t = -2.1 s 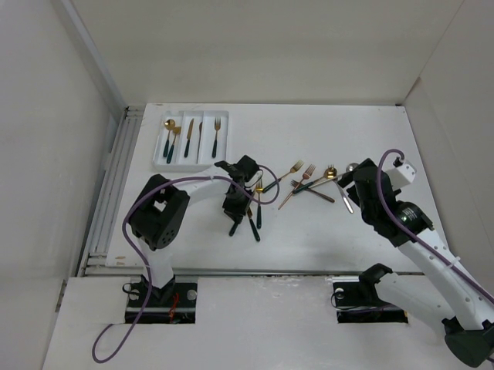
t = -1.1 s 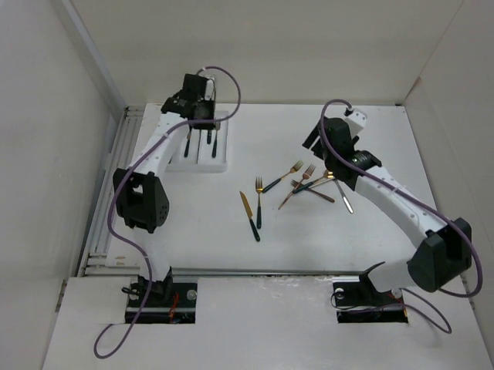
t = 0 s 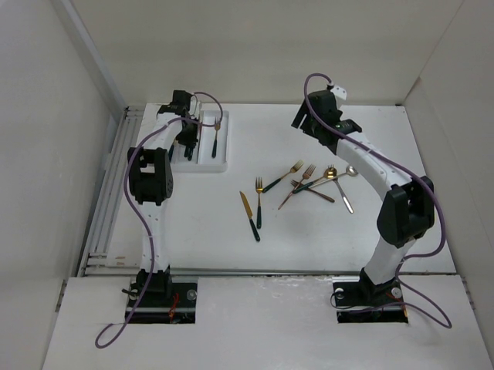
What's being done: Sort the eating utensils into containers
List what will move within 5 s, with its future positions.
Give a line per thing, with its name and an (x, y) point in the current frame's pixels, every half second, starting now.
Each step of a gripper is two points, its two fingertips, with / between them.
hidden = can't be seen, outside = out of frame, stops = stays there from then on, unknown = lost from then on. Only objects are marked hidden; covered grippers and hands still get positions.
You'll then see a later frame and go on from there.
gold knife with green handle: (249, 216) (249, 216) (249, 216) (249, 216) (248, 216) (241, 215) (237, 196) (233, 172) (220, 144) (184, 120) (187, 132)
robot's left gripper: (191, 146)/(194, 147) (186, 137)/(195, 138) (215, 147)/(230, 149) (245, 210)/(259, 218) (246, 220)/(259, 226) (237, 222)/(243, 225) (233, 220)/(236, 222) (235, 210)/(238, 211) (214, 138)/(217, 139) (185, 133)/(188, 133) (188, 141)/(192, 142)
robot's right gripper: (298, 121)/(316, 129) (301, 122)/(319, 131) (310, 138)/(329, 148) (311, 169)/(329, 182) (322, 170)/(339, 184) (324, 170)/(341, 184) (328, 169)/(346, 183) (320, 165)/(339, 177) (293, 146)/(313, 155) (269, 135)/(288, 141) (263, 142)/(286, 148)

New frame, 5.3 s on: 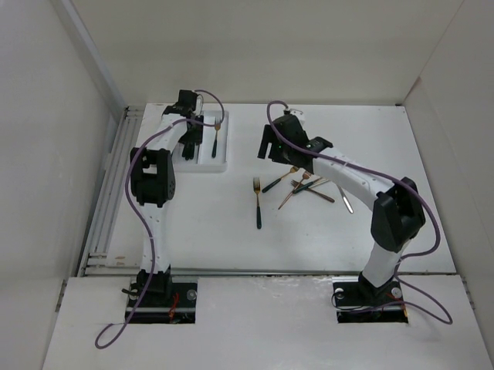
gold fork with green handle: (259, 203) (259, 203) (258, 202) (243, 172) (217, 128) (215, 134) (218, 142) stops
gold fork with green handle: (283, 177) (283, 177) (283, 177) (283, 177) (283, 177) (283, 177) (283, 177) (283, 177) (283, 177) (283, 177) (270, 156)
robot's left gripper: (185, 143)/(196, 144) (156, 113)/(177, 111) (121, 117)/(144, 110) (122, 120)/(145, 112) (120, 121)/(143, 114) (119, 124)/(141, 116) (121, 125)/(143, 118) (199, 124)/(219, 128) (266, 171)/(279, 183) (275, 182)/(279, 187) (267, 172)/(270, 173)
robot's right gripper: (260, 152)/(281, 157) (253, 192)/(267, 192) (254, 210)/(263, 210) (249, 188)/(249, 188) (212, 132)/(213, 132) (213, 136)/(215, 136) (209, 139)/(221, 139) (294, 90)/(316, 99) (345, 139)/(365, 150) (348, 137)/(370, 148) (349, 137)/(370, 149)

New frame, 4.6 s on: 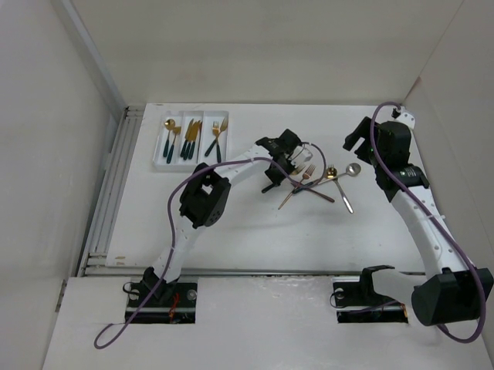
gold fork with green handle: (283, 177) (266, 150) (212, 112) (213, 127) (216, 137) stops
gold spoon with green handle: (315, 181) (315, 181) (315, 181) (315, 181) (315, 181) (315, 181) (315, 181) (315, 181) (315, 181) (315, 176) (284, 163)
slim copper fork: (297, 187) (297, 187) (297, 187) (297, 187) (297, 187) (297, 187) (297, 187) (297, 187) (297, 187) (296, 185) (274, 177)
robot's left gripper: (276, 183)/(277, 185) (259, 157)/(262, 158) (208, 116)/(211, 116) (214, 139)/(217, 139) (208, 146)/(218, 146) (212, 129)/(224, 129) (275, 168)/(284, 173) (273, 205)/(283, 215) (288, 193)/(296, 201) (293, 188)/(296, 190) (269, 178)/(272, 180)
robot's right gripper: (348, 137)/(370, 148) (348, 138)/(369, 149) (339, 127)/(358, 138) (335, 125)/(355, 136) (336, 125)/(355, 136) (339, 127)/(360, 138) (341, 144)/(362, 156) (346, 152)/(366, 163) (348, 152)/(369, 164) stops

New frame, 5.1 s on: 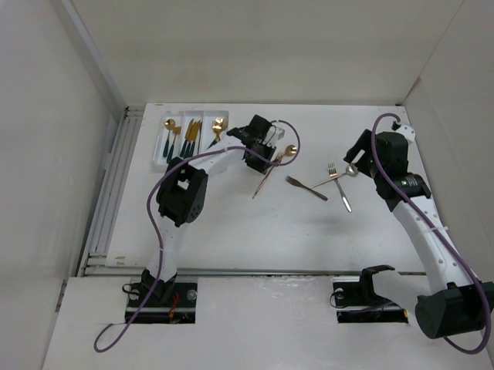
gold spoon with green handle: (275, 159) (274, 155) (262, 141) (250, 134) (203, 120) (170, 135) (168, 138) stops
slim copper fork: (267, 174) (267, 174) (267, 174) (267, 174) (267, 174) (267, 174) (267, 174) (267, 174) (267, 174) (266, 172) (263, 156)
robot's left gripper: (263, 172)/(266, 173) (262, 165)/(265, 166) (248, 150)/(251, 151) (245, 144)/(249, 145) (192, 128)/(196, 128) (161, 139)/(165, 138) (165, 153)/(169, 153) (161, 152)/(177, 150) (197, 131)/(221, 135) (256, 168)/(275, 181) (266, 176)/(268, 177)
robot's right gripper: (350, 151)/(371, 163) (348, 147)/(369, 159) (346, 146)/(367, 158) (345, 147)/(366, 158) (337, 140)/(358, 150) (318, 126)/(339, 135) (314, 122)/(335, 131) (314, 122)/(335, 131) (319, 133)/(341, 141) (333, 144)/(355, 153) (336, 144)/(358, 153)

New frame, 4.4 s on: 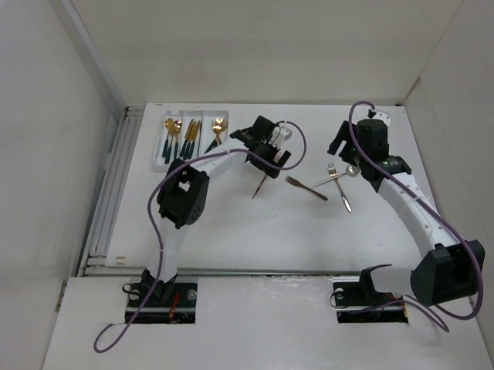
slim copper fork: (267, 174) (263, 159) (260, 144) (237, 132) (211, 124) (215, 137) (217, 141) stops
robot's left gripper: (258, 162)/(277, 176) (264, 174)/(269, 178) (264, 165)/(266, 166) (212, 107)/(215, 108) (211, 127)/(213, 127) (210, 144)/(217, 144) (209, 139)/(218, 139) (210, 133)/(219, 133) (273, 165)/(289, 173) (233, 142)/(252, 147) (233, 138)/(251, 143)
robot's right gripper: (331, 145)/(353, 154) (336, 144)/(358, 153) (337, 143)/(358, 153) (333, 136)/(354, 146) (327, 130)/(348, 139) (328, 130)/(349, 139) (329, 129)/(351, 138) (332, 133)/(354, 142) (328, 157)/(344, 162) (311, 192)/(323, 189) (315, 194)/(319, 193)

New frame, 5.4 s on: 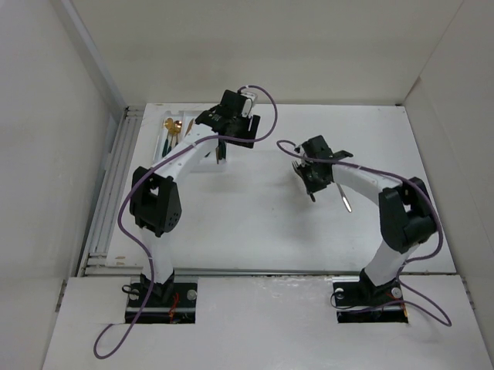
dark brown fork: (304, 181) (286, 150) (275, 136) (273, 136) hidden hidden hidden (211, 122) (214, 129) (215, 135) (217, 142)
robot's left gripper: (236, 139)/(252, 144) (263, 140)/(278, 146) (271, 140)/(281, 141) (276, 140)/(277, 141) (238, 133)/(240, 134) (200, 141)/(202, 141) (201, 133)/(203, 133) (210, 126)/(212, 126) (208, 142)/(219, 142) (196, 123)/(210, 124) (204, 115)/(219, 117)
robot's right gripper: (310, 191)/(310, 191) (280, 152)/(280, 152) (276, 151)/(276, 151) (273, 151)/(273, 151) (261, 154)/(276, 151) (258, 144)/(272, 141) (258, 141)/(272, 138) (256, 140)/(270, 137) (259, 141)/(273, 138) (329, 143)/(336, 148) (330, 172)/(336, 177)

